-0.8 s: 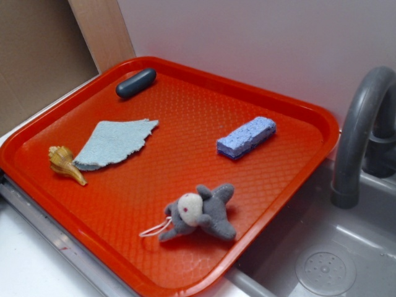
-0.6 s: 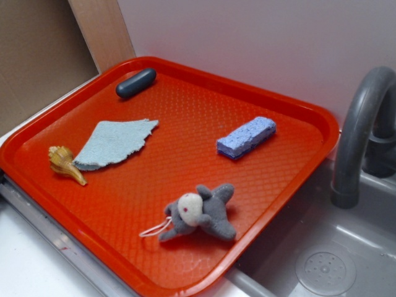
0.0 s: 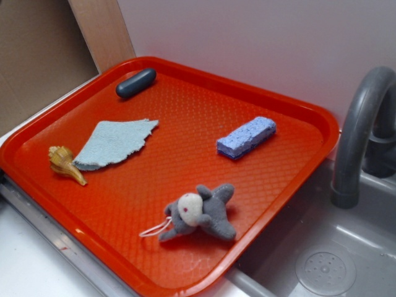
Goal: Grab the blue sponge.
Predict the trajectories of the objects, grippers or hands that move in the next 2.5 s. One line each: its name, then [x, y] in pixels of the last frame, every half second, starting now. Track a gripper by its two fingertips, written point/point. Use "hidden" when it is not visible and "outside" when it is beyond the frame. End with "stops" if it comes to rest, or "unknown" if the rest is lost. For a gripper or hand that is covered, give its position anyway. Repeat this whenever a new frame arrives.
blue sponge: [246, 137] [246, 137] [246, 137] [246, 137] [242, 137] [237, 137]
robot's right gripper: outside [89, 30]/[121, 28] [180, 69]/[217, 78] [222, 118]/[256, 134] [235, 139]/[267, 159] [239, 141]/[260, 156]

